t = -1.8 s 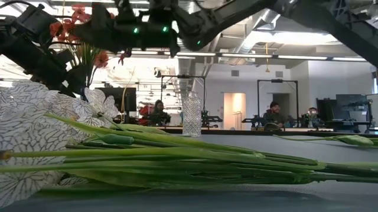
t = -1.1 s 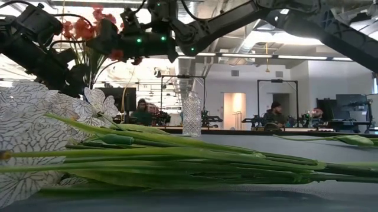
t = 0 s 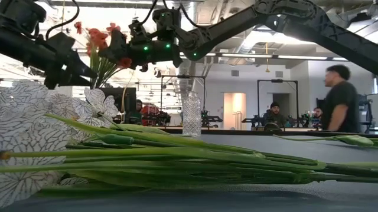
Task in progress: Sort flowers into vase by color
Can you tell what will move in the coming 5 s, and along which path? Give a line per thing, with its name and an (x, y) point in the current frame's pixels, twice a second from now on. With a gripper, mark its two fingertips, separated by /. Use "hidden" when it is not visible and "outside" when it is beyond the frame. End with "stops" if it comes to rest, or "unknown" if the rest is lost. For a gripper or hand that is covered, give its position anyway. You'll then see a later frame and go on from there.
robot's left gripper: (92, 84)/(97, 77) (92, 84)/(94, 71) (87, 71)/(82, 54) (77, 66)/(69, 50) (70, 61)/(58, 43) (61, 48)/(45, 28) (15, 51)/outside (11, 58)/outside (49, 29)/outside (79, 34)/(59, 9) (75, 32)/(51, 7)
robot's right gripper: (100, 52)/(110, 59) (99, 57)/(109, 64) (105, 62)/(113, 69) (119, 43)/(125, 51) (136, 25)/(139, 35) (157, 37)/(158, 51) (175, 45)/(171, 58) (217, 76)/(206, 85) (286, 52)/(267, 73) outside/(356, 118) outside/(320, 165)

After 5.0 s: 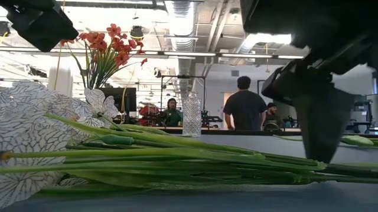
white veined flower bunch: (121, 150) (121, 150) (119, 149) (148, 5) (195, 7) (194, 18) (185, 56) (175, 99) (167, 129) (164, 134) (164, 134)
robot's left gripper: (75, 32)/(51, 7) (74, 29)/(47, 1) (73, 27)/outside (61, 23)/outside (58, 4)/outside (82, 17)/outside (105, 44)/(99, 29) (90, 44)/(84, 28) (34, 88)/(37, 76) outside outside
robot's right gripper: outside/(320, 165) outside/(326, 188) (365, 192)/(356, 191) (245, 16)/(244, 18) (223, 27)/(223, 28) (193, 10)/(193, 11) (193, 61)/(193, 62) (249, 129)/(248, 129) (266, 131)/(261, 133) (255, 110)/(242, 112) (256, 110)/(242, 112)

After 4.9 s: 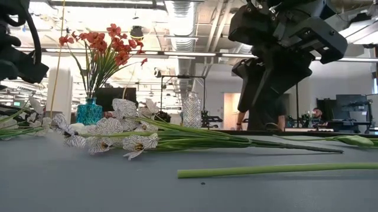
yellow tulip: hidden hidden hidden (35, 48) (45, 59) (47, 55) (47, 54) (49, 39) hidden hidden hidden
robot's left gripper: outside outside outside (86, 49)/(86, 49) (109, 54)/(109, 54) (112, 47)/(112, 47) (112, 49)/(112, 49) (119, 42)/(119, 34) (118, 10)/outside outside outside
robot's right gripper: (255, 110)/(242, 112) (265, 113)/(250, 115) (301, 119)/(280, 122) (280, 49)/(253, 60) outside (151, 44)/(144, 24) (151, 47)/(148, 38) (158, 62)/(158, 61) outside outside outside

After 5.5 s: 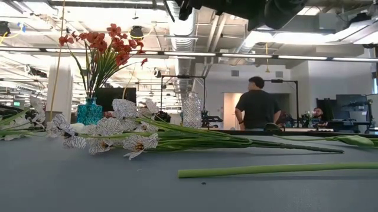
red flower bunch: (102, 58) (102, 58) (102, 58) (102, 58) (102, 58) (102, 58) (102, 58) (101, 58) (96, 57) (90, 55) (90, 55)
yellow tulip: (167, 5) (167, 5) hidden hidden (94, 10) (96, 16) (98, 19) (99, 19) (95, 28) (90, 37) (89, 42)
robot's left gripper: outside outside outside (116, 42)/(116, 42) (97, 33)/(97, 33) (99, 43)/(99, 43) (101, 46)/(101, 46) (101, 48)/(101, 48) (101, 50)/(101, 50) (95, 54)/(95, 54) (89, 65)/(89, 65)
robot's right gripper: outside outside outside/(153, 6) outside/(184, 19) (189, 9)/(185, 27) (190, 9)/(184, 26) (192, 7)/(186, 25) (194, 11)/(188, 28) (194, 11)/(188, 28) (195, 13)/(189, 30) (197, 16)/(191, 33)

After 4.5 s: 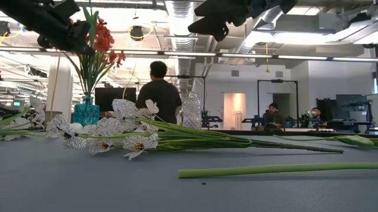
yellow tulip: (90, 37) (89, 42) (88, 48) (86, 54) (89, 54) stops
tulip with light green leaves: (352, 140) (352, 140) (352, 140) (352, 140) (352, 140) (352, 140) (328, 106) (298, 63) (269, 21) (187, 17) (119, 15)
robot's left gripper: (95, 54)/(95, 54) (89, 65)/(89, 65) (88, 83)/(88, 83) (89, 81)/(93, 80) (91, 69)/(97, 66) (88, 76)/(93, 71) (84, 80)/(88, 76) (74, 81)/(76, 74) (87, 27)/(76, 12) outside (132, 2)/outside
robot's right gripper: (195, 13)/(189, 30) (197, 16)/(191, 33) (236, 22)/(227, 37) (281, 61)/(274, 72) (324, 105)/(300, 107) (338, 127)/(311, 129) (333, 142)/(314, 144) (327, 132)/(325, 132) (265, 52)/(265, 52) outside outside

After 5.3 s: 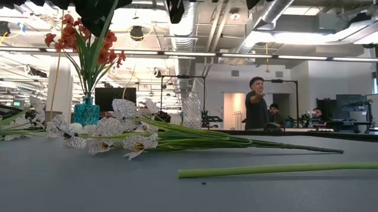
yellow tulip: (91, 54) (91, 54) (91, 54) (91, 54) (91, 54) (88, 53) (79, 51) stops
tulip with light green leaves: (111, 15) (119, 18) (117, 15) (125, 16) (125, 16) (109, 13) (82, 6) (82, 6) (82, 6) (83, 7) hidden
robot's left gripper: outside (137, 3)/(136, 2) outside outside (152, 2)/(152, 2) outside outside outside outside outside outside
robot's right gripper: outside outside outside outside/(181, 0) (215, 3)/(209, 15) (226, 30)/(222, 39) (229, 20)/(226, 30) (229, 21)/(227, 30) (229, 21)/(227, 29) (229, 20)/(227, 29) (230, 15)/(227, 25)

